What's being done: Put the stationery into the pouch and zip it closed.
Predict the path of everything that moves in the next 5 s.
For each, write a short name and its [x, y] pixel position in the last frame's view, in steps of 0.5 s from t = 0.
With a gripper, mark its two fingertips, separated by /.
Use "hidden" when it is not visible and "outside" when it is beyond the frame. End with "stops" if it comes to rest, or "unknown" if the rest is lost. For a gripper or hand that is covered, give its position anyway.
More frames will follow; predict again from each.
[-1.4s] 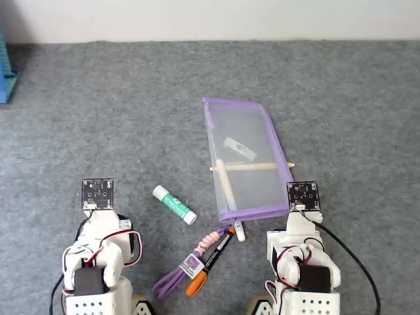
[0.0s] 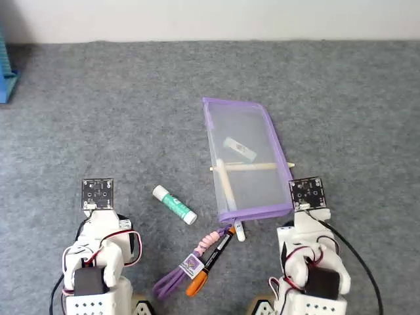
purple mesh zipper pouch: [247, 159] [247, 159] [233, 137] [222, 123] [222, 123] [222, 123] [222, 123] [221, 124] stops
right gripper: [294, 205]/[299, 204] [283, 201]/[289, 200] [270, 177]/[276, 176] [259, 168]/[264, 167] [215, 184]/[222, 182] [197, 196]/[210, 191] [196, 207]/[215, 200] [197, 213]/[217, 205] [198, 219]/[217, 211] [199, 224]/[217, 216] [201, 218]/[210, 214]

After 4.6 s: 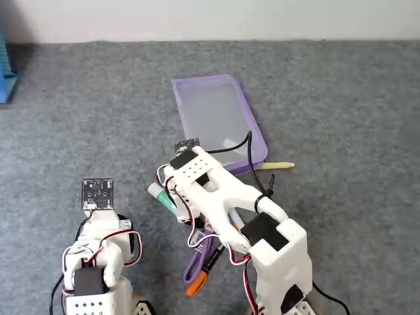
purple mesh zipper pouch: [219, 126] [219, 127] [221, 129] [221, 133] [222, 134] [222, 133] [222, 133] [223, 133] [223, 134] [216, 135] [217, 143]
left gripper: [105, 201]/[110, 201] [105, 201]/[110, 201] [105, 201]/[110, 201] [105, 200]/[110, 200] [104, 199]/[110, 199] [120, 181]/[143, 184] [140, 159]/[184, 167] [164, 151]/[210, 164] [173, 155]/[218, 168] [177, 156]/[199, 162] [170, 166]/[177, 166]
right gripper: [199, 225]/[217, 217] [202, 213]/[211, 209] [207, 193]/[216, 190] [211, 186]/[220, 181] [216, 186]/[226, 180] [216, 183]/[227, 176] [214, 178]/[226, 172] [215, 176]/[227, 170] [216, 179]/[228, 173] [219, 186]/[231, 180] [246, 181]/[259, 176]

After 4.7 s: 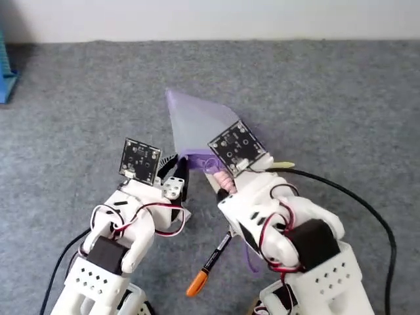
purple mesh zipper pouch: [211, 135] [221, 149] [214, 144] [233, 142] [243, 142] [240, 144] [241, 147] [227, 150] [187, 156] [159, 163] [152, 168]
left gripper: [178, 154]/[186, 156] [165, 174]/[171, 173] [159, 161]/[164, 160] [164, 154]/[182, 156] [181, 152]/[202, 158] [180, 149]/[202, 157] [184, 154]/[202, 164] [181, 151]/[187, 158] [139, 162]/[146, 166] [109, 174]/[117, 176] [102, 182]/[110, 184]
right gripper: [222, 190]/[234, 184] [262, 175]/[276, 171] [276, 175]/[291, 171] [279, 176]/[294, 172] [280, 177]/[295, 173] [274, 183]/[289, 178] [272, 183]/[287, 179] [267, 176]/[283, 171] [241, 159]/[264, 152] [232, 156]/[259, 147] [241, 159]/[268, 151]

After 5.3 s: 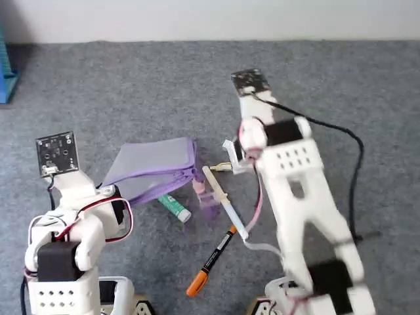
purple mesh zipper pouch: [152, 168] [152, 171] [152, 171] [152, 171] [152, 171] [150, 171] [147, 171] [152, 164] [156, 158] stops
pale yellow pen: [253, 167] [253, 167] [253, 167] [253, 167] [253, 168] [253, 174] [255, 180] hidden hidden hidden [255, 180]
white and teal eraser: [240, 150] [240, 150] [240, 150] hidden hidden hidden [238, 146] [223, 147] [207, 149] [171, 144] [148, 143]
left gripper: [102, 184]/[110, 186] [102, 188]/[110, 190] [102, 188]/[110, 190] [102, 188]/[110, 190] [102, 188]/[110, 190] [101, 187]/[109, 189] [97, 180]/[104, 181] [103, 171]/[110, 172] [109, 161]/[115, 163] stops
right gripper: [240, 148]/[264, 140] [234, 155]/[253, 144] [231, 154]/[249, 142] [230, 156]/[246, 144] [230, 159]/[244, 148] [233, 159]/[241, 153] [233, 151]/[242, 144] [214, 153]/[229, 145] [195, 156]/[214, 146] [157, 148]/[178, 136] [135, 143]/[154, 131]

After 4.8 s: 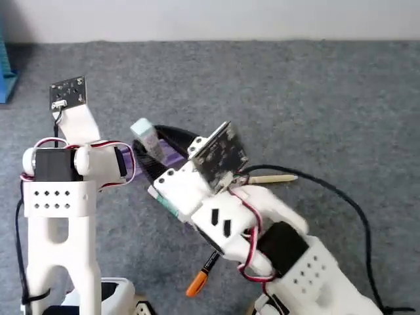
pale yellow pen: [255, 180] [255, 180] [255, 180] [255, 180] [255, 180] [255, 180] [255, 180] [255, 180] [255, 180] [269, 188] [277, 193]
white and teal eraser: [148, 140] [148, 148] [150, 148] [150, 143] hidden hidden [131, 167] stops
right gripper: [135, 140]/[154, 127] [135, 148]/[153, 136] [137, 147]/[154, 136] [145, 147]/[162, 131] [166, 154]/[186, 133] [209, 157]/[232, 141] [248, 161]/[273, 153] [241, 172]/[264, 161] [234, 183]/[256, 169] [252, 189]/[267, 177] [260, 187]/[273, 175]

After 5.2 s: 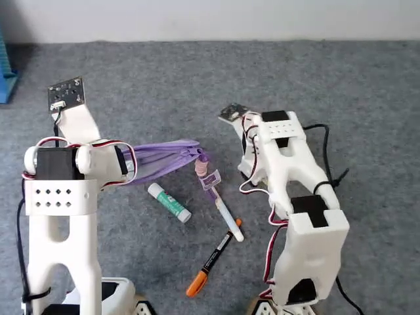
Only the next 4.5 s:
purple mesh zipper pouch: [157, 160] [157, 160] [157, 160] [157, 160] [157, 160] [157, 160] [157, 160] [150, 160] [138, 161] [137, 161]
pale yellow pen: [276, 193] [276, 195] [260, 197] [241, 200] [187, 157] [138, 119] [144, 149] [135, 169] [125, 169] [123, 169]
white and teal eraser: [131, 167] [131, 167] [131, 167] [131, 167] [131, 167] [131, 167] [131, 167] [129, 167] [122, 166] [121, 166]
left gripper: [110, 161]/[115, 163] [110, 161]/[115, 163] [110, 161]/[115, 163] [110, 161]/[115, 163] [110, 161]/[115, 163] [110, 161]/[115, 163] [109, 161]/[115, 163] [102, 162]/[108, 163] [89, 164]/[95, 165] [88, 165]/[94, 165]
right gripper: [256, 185]/[271, 172] [261, 185]/[269, 177] [244, 178]/[253, 171] [220, 169]/[232, 162] [166, 133]/[180, 124] [119, 105]/[134, 94] [143, 135]/[160, 122] [210, 154]/[242, 143] [224, 181]/[250, 170] [205, 187]/[228, 176]

